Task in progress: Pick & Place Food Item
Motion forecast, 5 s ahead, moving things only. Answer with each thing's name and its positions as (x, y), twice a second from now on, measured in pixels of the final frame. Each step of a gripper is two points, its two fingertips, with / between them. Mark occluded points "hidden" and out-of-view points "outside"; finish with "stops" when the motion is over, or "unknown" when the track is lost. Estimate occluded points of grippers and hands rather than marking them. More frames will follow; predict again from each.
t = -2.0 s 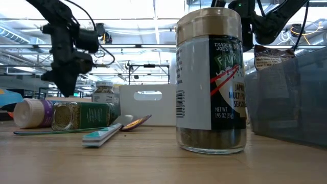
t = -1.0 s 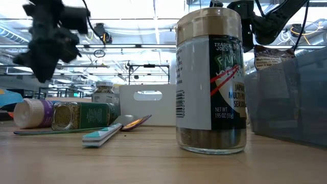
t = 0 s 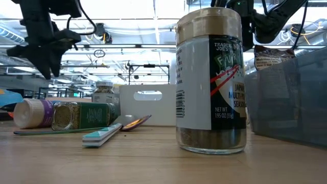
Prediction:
orange and white snack packet: (33, 113) (33, 113) (33, 113) (33, 113) (32, 114) (31, 114) (29, 114) (24, 114) (24, 114) (32, 108) (67, 77)
robot's left gripper: (50, 80)/(58, 77) (56, 92)/(71, 89) (62, 106)/(74, 105) (63, 113)/(75, 112) (60, 112)/(71, 113) (58, 111)/(67, 112) (56, 111)/(64, 111) (47, 117)/(56, 118) (50, 117)/(53, 117) (57, 100)/(57, 100) (78, 56)/(78, 56)
robot's right gripper: (182, 25)/(180, 37) (182, 23)/(179, 35) (182, 23)/(179, 35) (181, 24)/(179, 36) (181, 24)/(179, 36) (181, 24)/(179, 36) (181, 23)/(179, 35) (181, 22)/(179, 35) (180, 23)/(178, 35) (180, 23)/(178, 35) (181, 15)/(178, 27)

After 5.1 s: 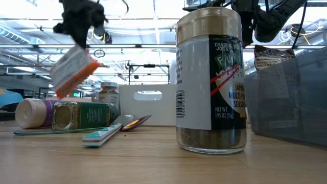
orange and white snack packet: (74, 71) (124, 40) (144, 37) (150, 35) (151, 33) (152, 32) (151, 33) (156, 33) (163, 32) stops
robot's left gripper: (82, 49)/(82, 49) (125, 19)/(125, 19) (145, 15)/(145, 15) (150, 14)/(150, 14) (152, 11)/(152, 11) (152, 11)/(152, 11) (152, 12)/(152, 11) (151, 15)/(155, 7) (158, 3)/outside (166, 9)/outside (166, 20)/(165, 6)
robot's right gripper: (182, 12)/(178, 25) (173, 3)/(171, 15) (170, 11)/(170, 22) (170, 22)/(172, 31) (170, 23)/(172, 32) (171, 22)/(171, 24) (171, 23)/(171, 23) (171, 22)/(171, 22) (174, 14)/(174, 14) (174, 12)/(174, 12) (174, 11)/(174, 11)

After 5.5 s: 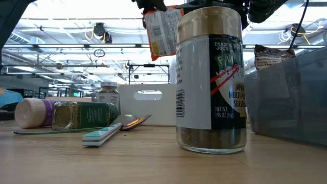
orange and white snack packet: (166, 32) (160, 38) (153, 43) (147, 49) (126, 61) (121, 70) (119, 82) (121, 88) (123, 95) (123, 99) hidden
robot's left gripper: (165, 20)/(164, 10) (164, 17)/(164, 16) (162, 20)/(162, 20) (147, 32)/(147, 32) (128, 46)/(128, 46) (124, 57)/(124, 57) (120, 72)/(120, 72) (126, 73)/(126, 73) (125, 83)/(125, 83) (125, 85)/(125, 85) (124, 90)/(124, 89)
robot's right gripper: (175, 11)/(175, 11) (175, 11)/(175, 11) (175, 9)/(174, 12) (176, 16)/(175, 28) (176, 23)/(176, 35) (176, 27)/(176, 38) (174, 29)/(176, 39) (175, 34)/(177, 43) (179, 36)/(180, 45) stops

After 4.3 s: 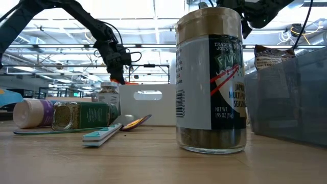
robot's left gripper: (125, 84)/(125, 84) (124, 89)/(124, 89) (123, 91)/(123, 91) (125, 87)/(125, 87) (125, 82)/(125, 80) (128, 34)/(130, 31) outside outside (78, 39)/(78, 28) (85, 49)/(85, 39) (77, 63)/(77, 53)
robot's right gripper: (179, 37)/(181, 46) (179, 37)/(181, 46) (179, 37)/(181, 46) (179, 40)/(181, 48) (179, 40)/(181, 48) (180, 43)/(183, 50) (179, 39)/(182, 47) (170, 38)/(174, 46) (164, 41)/(168, 50) stops

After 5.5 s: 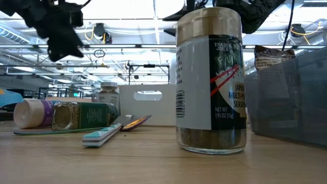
robot's left gripper: (85, 56)/(84, 45) (104, 30)/(103, 18) (108, 40)/(110, 27) (116, 41)/(119, 26) (125, 41)/(128, 26) (124, 33)/(127, 16) stops
robot's right gripper: (163, 23)/(164, 32) outside/(164, 11) outside (219, 29)/(211, 40) (238, 65)/(222, 68) (256, 104)/(237, 105) (255, 121)/(238, 119) (247, 125)/(234, 123) (233, 123)/(228, 122) (237, 120)/(229, 123) (219, 108)/(216, 116)

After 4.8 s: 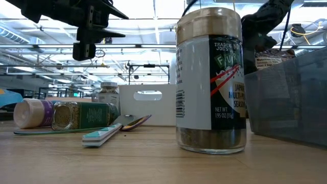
robot's left gripper: (124, 34)/(126, 17) (124, 34)/(126, 17) (124, 33)/(127, 17) (131, 32)/(133, 15) (136, 33)/(139, 17) (138, 34)/(140, 18) (135, 29)/(134, 12) (128, 21)/(125, 2) (126, 17)/outside (126, 19)/outside (128, 23)/(125, 4)
robot's right gripper: (226, 113)/(221, 119) (219, 109)/(217, 117) (216, 102)/(213, 113) (199, 70)/(193, 80) (189, 59)/(188, 73) (186, 45)/(184, 63) (162, 7)/(162, 31) (155, 15)/(159, 44) (153, 3)/(154, 43) (174, 66)/(178, 79) (183, 91)/(192, 101)

